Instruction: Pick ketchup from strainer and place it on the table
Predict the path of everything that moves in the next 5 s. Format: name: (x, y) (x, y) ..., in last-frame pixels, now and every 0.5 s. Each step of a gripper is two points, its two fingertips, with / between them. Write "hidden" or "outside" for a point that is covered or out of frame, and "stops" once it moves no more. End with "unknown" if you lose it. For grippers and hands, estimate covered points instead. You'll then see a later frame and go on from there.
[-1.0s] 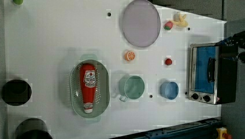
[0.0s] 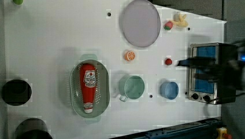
red ketchup bottle: (88, 87) (88, 87) (88, 87) (88, 87) (88, 87) (91, 86) (111, 79) (131, 72) (154, 63) (182, 60) (180, 65)
black robot gripper: (176, 65)/(190, 76) (127, 82)/(133, 89) (94, 92)/(95, 96) (83, 93)/(86, 96) (80, 93)/(83, 94) (82, 87)/(85, 88) (101, 79)/(105, 80) (121, 70)/(124, 72) (144, 60)/(147, 62) (173, 56)/(183, 66) (173, 62)/(183, 73)

